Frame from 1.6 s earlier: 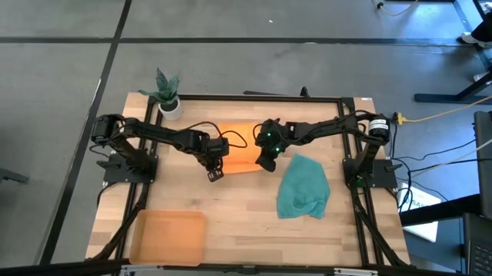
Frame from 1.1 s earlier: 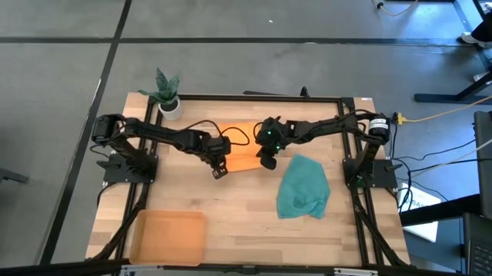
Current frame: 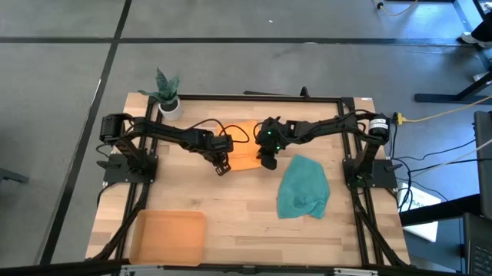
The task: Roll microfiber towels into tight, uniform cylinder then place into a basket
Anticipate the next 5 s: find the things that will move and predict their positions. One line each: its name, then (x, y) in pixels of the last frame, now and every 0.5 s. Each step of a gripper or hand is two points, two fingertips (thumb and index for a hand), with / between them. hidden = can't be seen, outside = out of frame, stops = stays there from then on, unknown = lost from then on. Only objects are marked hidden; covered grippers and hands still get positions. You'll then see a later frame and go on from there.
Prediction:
robot's left gripper: (222, 158)/(223, 160) (220, 153)/(223, 156) (223, 157)/(225, 161) (231, 167)/(231, 171) (230, 166)/(230, 171) (229, 166)/(229, 171) (227, 168)/(227, 172) (226, 166)/(227, 171) (227, 166)/(227, 170) (227, 169)/(227, 174) (225, 176)/(225, 176)
robot's right gripper: (257, 158)/(257, 154) (254, 155)/(255, 147) (261, 166)/(258, 158) (260, 168)/(256, 161) (260, 169)/(257, 162) (260, 169)/(258, 164) stops

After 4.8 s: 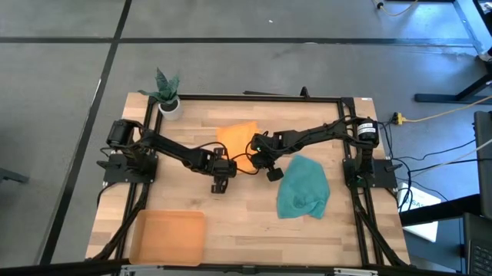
orange microfiber towel: (239, 148) (240, 148) (241, 149) (242, 148) (244, 149) (245, 149) (246, 147) (247, 150) (248, 155) stops
robot's left gripper: (226, 173)/(226, 175) (226, 178)/(226, 178) (225, 177)/(225, 177) (225, 165)/(225, 165) (225, 168)/(225, 168) (225, 165)/(225, 165) (227, 161)/(227, 161) (228, 170)/(228, 170) (230, 176)/(230, 176) (229, 180)/(229, 180) (230, 172)/(230, 172)
robot's right gripper: (259, 166)/(259, 166) (261, 169)/(261, 168) (259, 169)/(259, 169) (260, 162)/(260, 161) (260, 162)/(260, 161) (261, 158)/(261, 158) (263, 155)/(263, 155) (264, 161)/(264, 161) (265, 158)/(265, 158) (265, 163)/(265, 163) (265, 156)/(265, 156)

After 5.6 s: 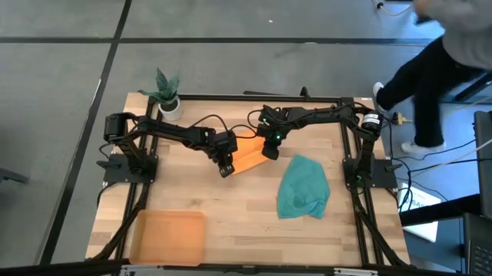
orange microfiber towel: (248, 152) (248, 150) (250, 159) (256, 168) (255, 167) stops
hand on the left: (415, 6)/(417, 14) outside outside outside outside outside (361, 28)/(366, 34) (347, 19)/(352, 26) (320, 15)/(324, 21) (268, 28)/(274, 34) (232, 31)/(238, 37)
robot's left gripper: (230, 166)/(230, 166) (231, 163)/(231, 163) (230, 181)/(230, 181) (228, 187)/(228, 187) (236, 183)/(236, 184) (241, 181)/(241, 185) (241, 183)/(241, 186) (242, 178)/(243, 181) (242, 184)/(243, 188) (240, 188)/(241, 191) (237, 190)/(237, 190)
robot's right gripper: (264, 152)/(264, 151) (263, 149)/(263, 149) (268, 165)/(268, 165) (274, 173)/(274, 173) (271, 172)/(271, 171) (268, 169)/(268, 168) stops

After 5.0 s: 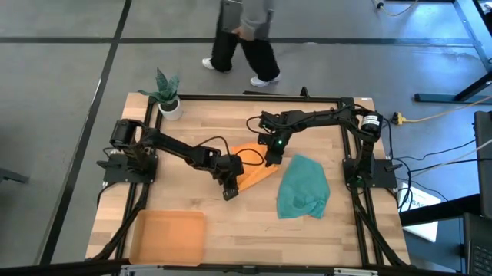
hand on the left: (232, 31)/(238, 37) (198, 35)/(204, 40) (163, 42)/(169, 46) (118, 44)/(124, 49) (68, 45)/(75, 50) (41, 48)/(49, 53) (33, 39)/(40, 43) (48, 37)/(54, 40) (83, 45)/(88, 44) (87, 61)/(92, 59) (78, 95)/(84, 92)
robot's left gripper: (237, 190)/(237, 190) (236, 179)/(236, 179) (234, 170)/(234, 170) (235, 167)/(235, 167) (235, 164)/(235, 165) (234, 161)/(236, 164) (233, 160)/(235, 162) (232, 150)/(234, 152) (234, 156)/(235, 159) stops
robot's right gripper: (267, 166)/(267, 166) (270, 166)/(270, 166) (271, 163)/(271, 163) (271, 162)/(271, 161) (270, 162)/(272, 159) (269, 161)/(272, 157) (266, 154)/(269, 149) (264, 156)/(264, 149) (268, 174)/(264, 167) (269, 174)/(267, 167) (271, 175)/(269, 168)

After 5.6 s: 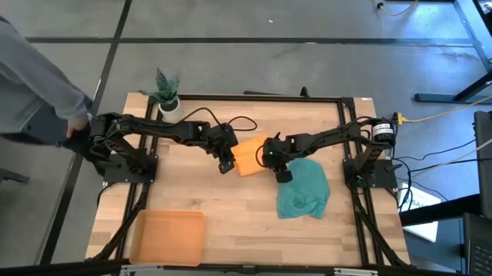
orange microfiber towel: (254, 156) (255, 162) (256, 169) (257, 174) (256, 171) (254, 170) (252, 170) (251, 169) stops
robot's left gripper: (234, 157)/(235, 160) (234, 157)/(235, 160) (234, 157)/(235, 160) (234, 161)/(235, 164) (233, 167)/(234, 170) (233, 166)/(234, 169) (233, 167)/(234, 171) (233, 160)/(234, 164) (234, 163)/(235, 167) stops
robot's right gripper: (271, 168)/(269, 162) (269, 169)/(269, 168) (270, 175)/(270, 174) (270, 178)/(270, 177) (268, 171)/(268, 171) (263, 170)/(263, 170) (259, 163)/(259, 163) (259, 163)/(259, 163) (258, 163)/(258, 163) (257, 163)/(258, 162) (253, 154)/(253, 152)

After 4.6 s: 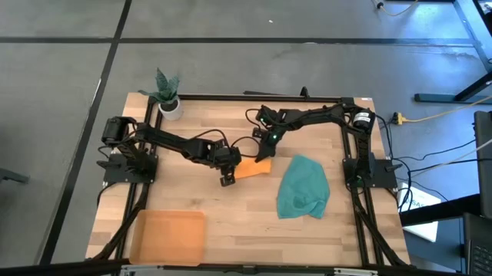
robot's left gripper: (234, 164)/(235, 167) (231, 163)/(232, 167) (230, 161)/(231, 164) (230, 162)/(231, 165) (231, 161)/(232, 164) (228, 155)/(229, 159) (219, 159)/(220, 163) (217, 161)/(219, 165) (217, 160)/(219, 164) (218, 158)/(219, 163) (219, 162)/(219, 167)
robot's right gripper: (255, 162)/(256, 160) (255, 158)/(255, 155) (258, 169)/(256, 165) (255, 166)/(253, 162) (255, 163)/(254, 159) (255, 161)/(253, 156) (266, 165)/(264, 161) (267, 173)/(265, 169) (267, 174)/(265, 170) (268, 173)/(267, 168) (273, 158)/(272, 154)

